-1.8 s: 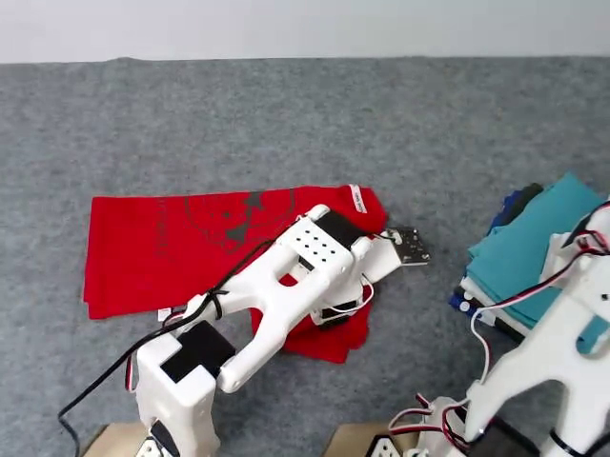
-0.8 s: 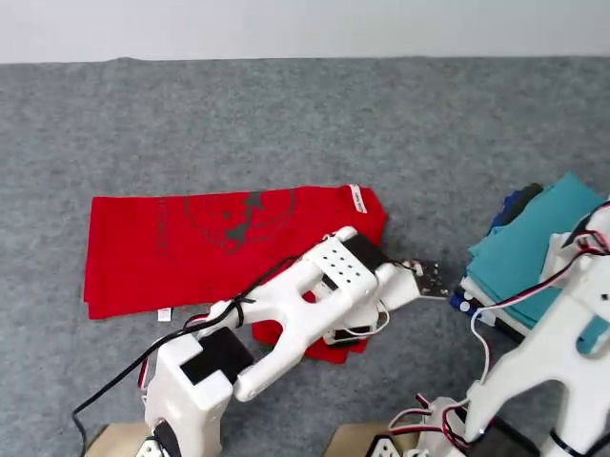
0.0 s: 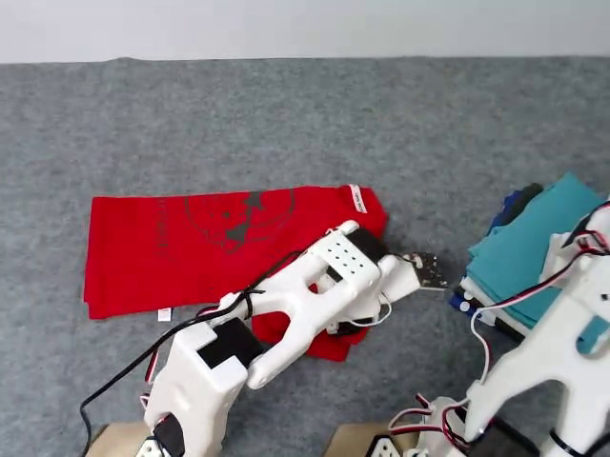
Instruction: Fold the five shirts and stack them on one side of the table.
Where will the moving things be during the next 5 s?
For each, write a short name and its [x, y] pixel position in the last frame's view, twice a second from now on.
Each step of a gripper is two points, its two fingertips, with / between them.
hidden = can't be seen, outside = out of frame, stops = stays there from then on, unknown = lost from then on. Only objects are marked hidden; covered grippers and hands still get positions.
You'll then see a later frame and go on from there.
red printed T-shirt: [240, 259] [240, 259] [240, 259] [240, 259] [240, 259] [240, 259] [240, 258] [236, 253] [233, 248] stops
left gripper: [337, 307]/[339, 313] [316, 256]/[320, 262] [303, 225]/[312, 237] [295, 214]/[308, 233] [305, 271]/[315, 299] [317, 328]/[320, 358] [325, 332]/[326, 348] [319, 288]/[321, 295] [304, 240]/[307, 247] [291, 218]/[299, 235] [308, 230]/[316, 249]

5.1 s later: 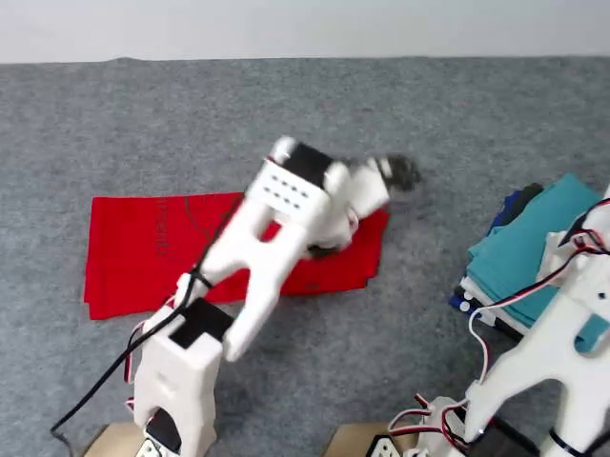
red printed T-shirt: [233, 248] [232, 247] [232, 246] [232, 246] [232, 246] [232, 246] [232, 246] [207, 251] [200, 252] [208, 249] [243, 243]
left gripper: [313, 234]/[321, 253] [273, 252]/[278, 263] [277, 217]/[284, 228] [227, 195]/[243, 211] [78, 228]/[122, 232] [81, 249]/[118, 252] [86, 261]/[122, 263] [71, 262]/[85, 264] [85, 251]/[93, 254] [129, 235]/[137, 239] [238, 213]/[244, 218]

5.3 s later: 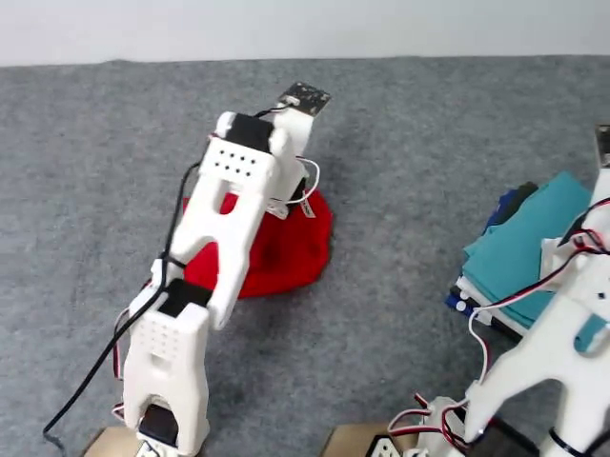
red printed T-shirt: [254, 241] [257, 248] [257, 248] [257, 248] [257, 248] [259, 243] [260, 238] [261, 233] [255, 218] [251, 209] [251, 209]
left gripper: [276, 205]/[283, 208] [278, 195]/[300, 208] [199, 225]/[224, 234] [120, 254]/[148, 259] [41, 284]/[72, 284] [43, 288]/[75, 287] [45, 292]/[78, 291] [48, 296]/[80, 294] [50, 300]/[82, 298] stops
right gripper: [566, 272]/[574, 273] [566, 272]/[574, 273] [485, 256]/[493, 256] [403, 240]/[412, 240] [322, 224]/[331, 223] [317, 222]/[325, 220] [312, 221]/[319, 218] [307, 219]/[314, 215] [300, 189]/[307, 185] [297, 170]/[304, 167] [281, 179]/[302, 181]

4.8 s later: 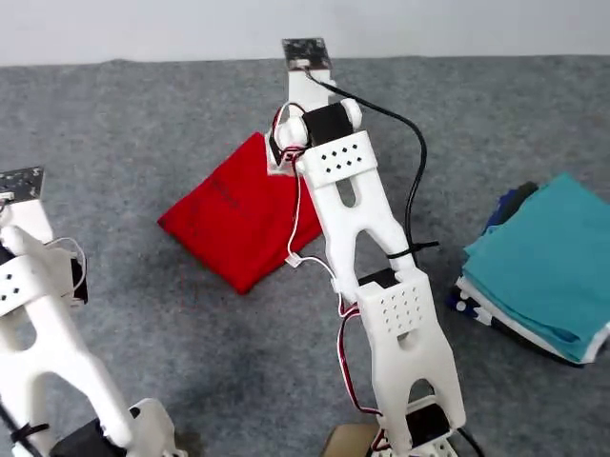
red printed T-shirt: [251, 209] [251, 209] [251, 209] [248, 209] [249, 209] [272, 180] [357, 164] [448, 192] [523, 226] [548, 244] [560, 256]
left gripper: [51, 302]/[84, 300] [51, 302]/[84, 300] [52, 303]/[85, 301] [54, 304]/[86, 302] [53, 303]/[86, 301] [54, 304]/[86, 302] [55, 306]/[88, 304] [56, 308]/[89, 306] [56, 308]/[89, 306] [61, 301]/[93, 301] [67, 293]/[99, 294]
right gripper: [297, 169]/[306, 169] [257, 193]/[295, 201] [244, 218]/[289, 228] [250, 223]/[283, 230] [266, 212]/[277, 214] [283, 179]/[293, 179] [362, 159]/[372, 161] [459, 185]/[469, 187] [545, 220]/[554, 223] outside outside

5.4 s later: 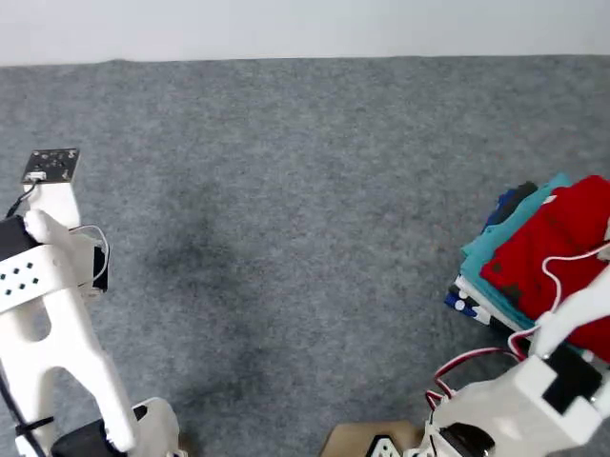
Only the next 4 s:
left gripper: [72, 286]/[103, 288] [72, 286]/[103, 288] [72, 286]/[103, 288] [82, 284]/[112, 287] [108, 312]/[135, 316] [128, 308]/[152, 311] [142, 300]/[161, 302] [153, 292]/[169, 292] [163, 307]/[176, 307]
right gripper: outside [573, 236]/[597, 249] [512, 243]/[536, 251] [513, 221]/[535, 222] [485, 257]/[506, 258] [438, 291]/[457, 292] [420, 296]/[436, 297] [410, 295]/[423, 296] [405, 313]/[417, 313]

